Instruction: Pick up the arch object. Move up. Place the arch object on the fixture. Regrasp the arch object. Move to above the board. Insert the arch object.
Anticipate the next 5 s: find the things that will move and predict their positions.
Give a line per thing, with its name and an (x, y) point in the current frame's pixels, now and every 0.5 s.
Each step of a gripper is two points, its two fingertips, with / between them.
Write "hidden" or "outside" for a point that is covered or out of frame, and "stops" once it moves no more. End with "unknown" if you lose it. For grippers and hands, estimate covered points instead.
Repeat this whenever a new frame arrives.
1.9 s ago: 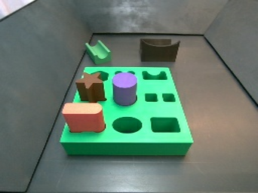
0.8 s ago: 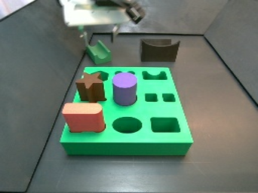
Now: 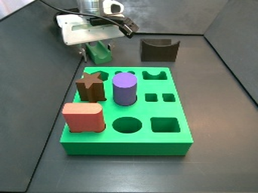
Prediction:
green arch block: (98, 52) (98, 52) (98, 52) (97, 46) (96, 38) (95, 25) (94, 10) (100, 4) (108, 2) (117, 0) (130, 0)
gripper: (109, 56)/(88, 61) (105, 57)/(95, 59) (104, 57)/(94, 59) (104, 53)/(94, 55) (103, 43)/(93, 45) (103, 31)/(92, 33) (101, 16)/(89, 17) (101, 2)/(89, 4) (114, 1)/(101, 2) (126, 0)/(113, 0) (138, 1)/(125, 1)

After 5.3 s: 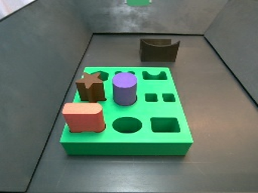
green arch block: (138, 0) (153, 0) (158, 9) (161, 22) (160, 37) (160, 42) stops
gripper: (146, 4)/(134, 4) (161, 5)/(148, 6) (172, 6)/(159, 7) (168, 28)/(157, 28) (166, 45)/(156, 45) (167, 45)/(156, 45) (176, 37)/(151, 36) (180, 16)/(154, 15) (186, 2)/outside (185, 2)/outside (183, 2)/outside

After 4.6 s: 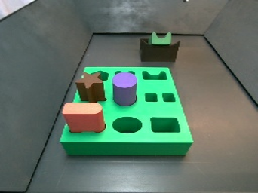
green arch block: (160, 43) (160, 43) (160, 43) (160, 43) (160, 43) (160, 43) (160, 43) hidden hidden (158, 29) hidden
gripper: (185, 2)/outside (183, 2)/outside outside outside outside (176, 7)/(149, 5) (172, 26)/(147, 26) (170, 41)/(146, 42) (170, 43)/(147, 43) (164, 37)/(153, 37) (163, 18)/(152, 19)

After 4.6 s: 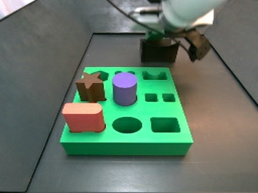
green arch block: (158, 29) hidden hidden hidden hidden hidden (126, 0) (137, 0) (149, 21) (161, 42) (161, 55)
gripper: (163, 33)/(153, 34) (163, 13)/(151, 13) outside outside outside outside outside outside (162, 12)/(145, 11) (169, 43)/(153, 42) (170, 53)/(155, 52)

